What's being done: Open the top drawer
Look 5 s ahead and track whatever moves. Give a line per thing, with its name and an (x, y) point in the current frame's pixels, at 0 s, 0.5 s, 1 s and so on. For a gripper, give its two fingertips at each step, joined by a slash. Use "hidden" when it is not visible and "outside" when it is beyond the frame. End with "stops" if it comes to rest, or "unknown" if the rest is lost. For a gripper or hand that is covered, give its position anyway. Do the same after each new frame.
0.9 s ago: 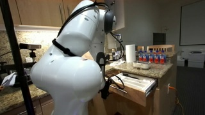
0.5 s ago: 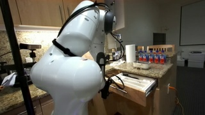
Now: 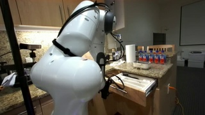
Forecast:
gripper: (114, 83)/(112, 92) (106, 83)/(104, 92) (103, 82)/(101, 90) (104, 76)/(101, 84) (109, 67)/(105, 74) (112, 58)/(107, 64) (116, 50)/(111, 56) (122, 46)/(115, 50) (132, 50)/(124, 52) (137, 61)/(128, 62) (129, 65)/(120, 65)

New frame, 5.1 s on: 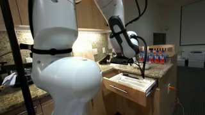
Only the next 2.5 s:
gripper: (130, 65)/(121, 64) (135, 84)/(125, 81) (129, 91)/(120, 88) (122, 85)/(113, 84) (125, 71)/(116, 71) (126, 64)/(117, 65)

